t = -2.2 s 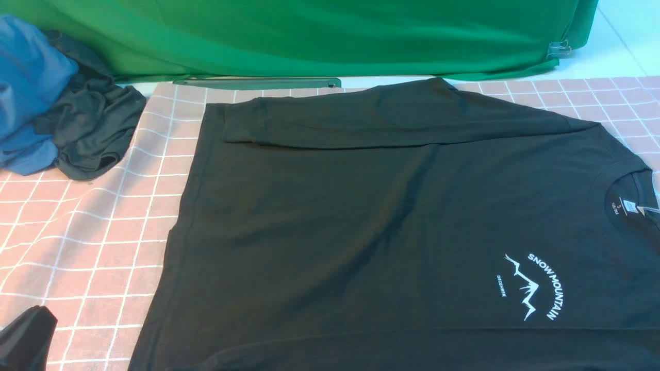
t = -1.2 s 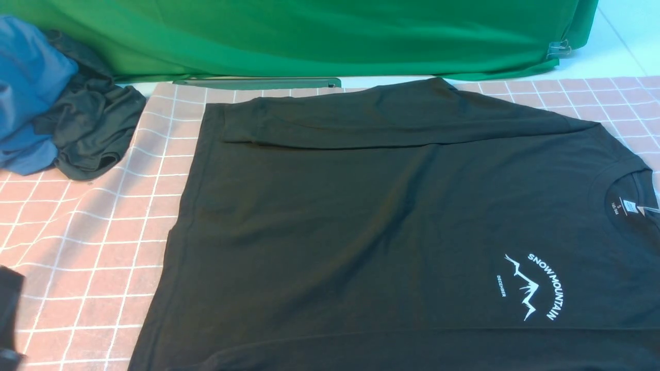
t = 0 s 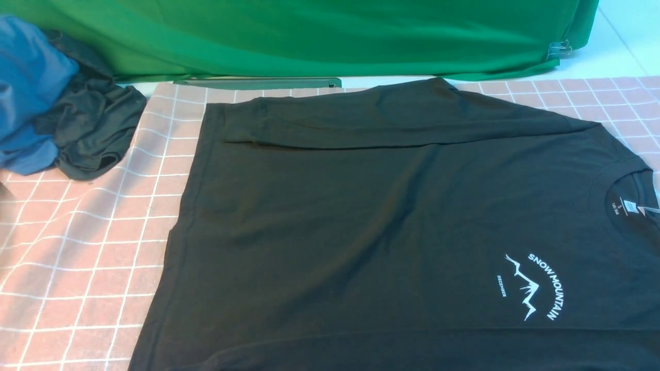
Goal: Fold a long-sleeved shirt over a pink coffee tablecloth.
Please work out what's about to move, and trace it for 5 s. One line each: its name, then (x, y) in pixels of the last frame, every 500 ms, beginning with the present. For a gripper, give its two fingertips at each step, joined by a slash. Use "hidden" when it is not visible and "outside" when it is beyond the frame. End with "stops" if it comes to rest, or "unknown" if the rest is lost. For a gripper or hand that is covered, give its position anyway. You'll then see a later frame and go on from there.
dark long-sleeved shirt: (400, 245) (400, 245) (400, 245) (400, 245) (400, 245) (399, 244) (393, 239) (389, 237) stops
robot's left gripper: outside (145, 359)/(146, 359) outside outside outside (192, 326)/(195, 325) (170, 173)/(174, 172) (189, 152)/(192, 152) (193, 169)/(196, 169) (189, 167)/(195, 167) (193, 190)/(201, 188)
robot's right gripper: outside outside (604, 277)/(607, 276) (602, 274)/(605, 273) (602, 272)/(605, 271) (600, 257)/(605, 256) (599, 253)/(604, 252) (599, 253)/(604, 252) (599, 253)/(604, 252) (596, 268)/(608, 265) (562, 323)/(586, 314)

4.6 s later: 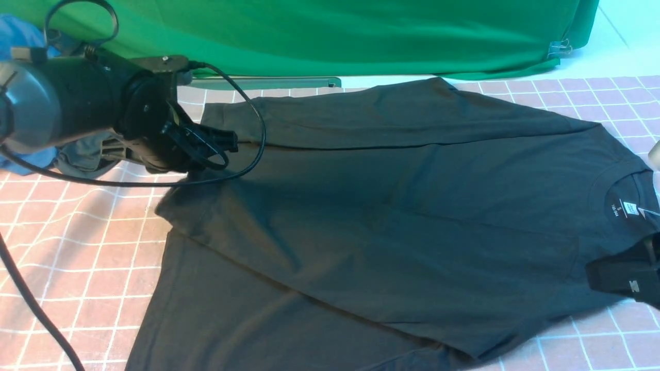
dark long-sleeved shirt: (388, 236) (388, 236) (388, 236) (392, 239) (398, 243) (406, 247) stops
robot's left gripper: (187, 164)/(200, 164) (206, 221)/(208, 220) (201, 323)/(202, 323) (203, 319)/(204, 319) (203, 320)/(204, 320) (210, 255)/(211, 255) (222, 112)/(223, 111) (222, 147)/(248, 141) (237, 146)/(250, 144) (237, 134)/(238, 134) (221, 108)/(223, 108)
robot's right gripper: (592, 274)/(611, 269) (549, 336)/(574, 324) (500, 332)/(537, 311) (524, 333)/(527, 331) (558, 353)/(561, 351) outside (591, 338)/(594, 337) (600, 323)/(603, 321) (599, 322)/(602, 320) (598, 320)/(601, 318) (595, 308)/(598, 306)

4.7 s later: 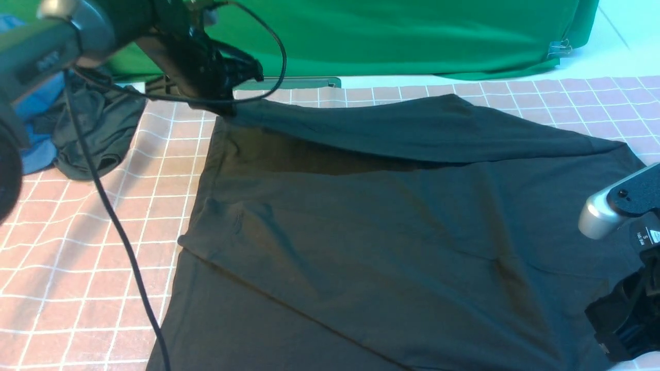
robot's left gripper: (230, 110)/(232, 110) (218, 125)/(220, 124) (188, 221)/(190, 221) (192, 263)/(195, 262) (179, 269)/(203, 263) (223, 211)/(224, 211) (226, 176)/(226, 175) (219, 176)/(220, 176) (215, 185)/(216, 185) (215, 185)/(216, 185) (212, 193)/(213, 193)
robot's right gripper: (596, 317)/(599, 315) (593, 278)/(596, 276) (599, 243)/(603, 241) (599, 242)/(602, 241) (605, 213)/(608, 212) (653, 176)/outside (581, 170)/(612, 181) (571, 152)/(575, 153) (583, 139)/(589, 141) (564, 102)/(590, 107) (429, 110)/(454, 99)

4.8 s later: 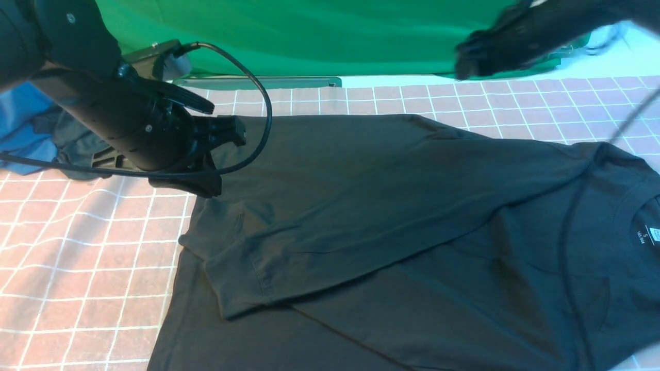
robot's left gripper: (213, 188)/(214, 188) (211, 195)/(212, 195) (211, 192)/(212, 191) (210, 191)/(211, 191) (210, 192)/(211, 192) (207, 201)/(208, 201) (228, 275)/(251, 273) (241, 295)/(268, 294) (243, 291)/(246, 291) (204, 285)/(207, 285) (187, 291)/(203, 292)
robot's right gripper: (451, 75)/(476, 70) (433, 121)/(458, 110) (434, 138)/(454, 130) (446, 116)/(449, 114) (446, 94)/(459, 88) (483, 89)/(487, 88) (504, 97)/(506, 97) (542, 49)/(544, 48) (543, 51)/(545, 50) (553, 52)/(556, 51) (563, 52)/(565, 50)

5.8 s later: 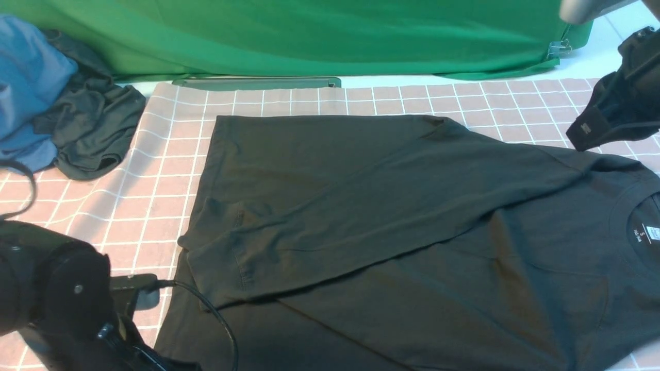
dark long-sleeved shirt: (408, 254) (408, 254) (408, 254) (405, 255) (402, 256) (402, 256) (406, 252) (399, 224) (403, 219) stops
robot's left gripper: outside outside outside outside outside outside (132, 340)/(135, 340) (148, 230)/(151, 228) (185, 180)/(187, 179) (186, 187)/(188, 186) (186, 187)/(188, 186)
robot's right gripper: (574, 138)/(577, 136) (582, 178)/(584, 177) outside/(617, 367) (564, 362)/(604, 344) outside/(609, 355) outside (622, 345)/(625, 343) (612, 268)/(615, 267) (563, 220)/(567, 218) (526, 241)/(549, 220) (541, 267)/(547, 261)

